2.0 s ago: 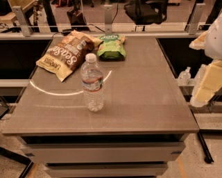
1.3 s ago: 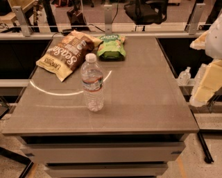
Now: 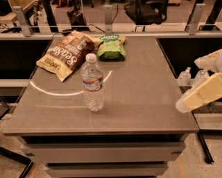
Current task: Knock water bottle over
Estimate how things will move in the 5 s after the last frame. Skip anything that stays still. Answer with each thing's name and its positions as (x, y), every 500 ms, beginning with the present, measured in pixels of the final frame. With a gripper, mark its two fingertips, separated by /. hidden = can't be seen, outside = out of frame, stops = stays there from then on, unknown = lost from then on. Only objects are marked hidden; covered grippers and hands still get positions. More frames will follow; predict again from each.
robot gripper: (179, 107)/(196, 62) (169, 111)/(192, 68) (161, 113)/(187, 72) (156, 112)/(185, 75) (154, 110)/(182, 74) (144, 115)/(171, 74) (130, 119)/(156, 74) (118, 117)/(145, 76) (108, 115)/(136, 75) (95, 111)/(126, 73) (82, 108)/(116, 71)

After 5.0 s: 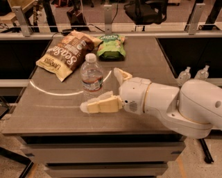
clear plastic water bottle: (93, 83) (89, 85) (85, 87) (83, 85) (87, 78) (90, 70) (95, 67) (98, 74) (100, 78) (101, 79) (99, 77)
robot gripper: (82, 108)/(116, 71) (78, 103)/(105, 74) (75, 98)/(94, 77) (74, 93)/(88, 77) (79, 87)/(92, 68) (84, 81)/(96, 60) (89, 80)/(98, 56) (95, 87)/(94, 62) (99, 91)/(93, 66) (102, 93)/(92, 67) (103, 91)/(90, 66)

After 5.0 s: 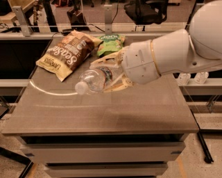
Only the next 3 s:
clear plastic water bottle: (99, 77) (94, 73) (94, 76) (93, 84) (91, 95) (89, 101) (88, 108)
robot gripper: (103, 91)/(90, 66) (102, 84)/(83, 62) (103, 85)/(82, 69) (104, 91)/(81, 79) (103, 99)/(80, 89) (101, 105)/(79, 95) (100, 112)/(79, 103)

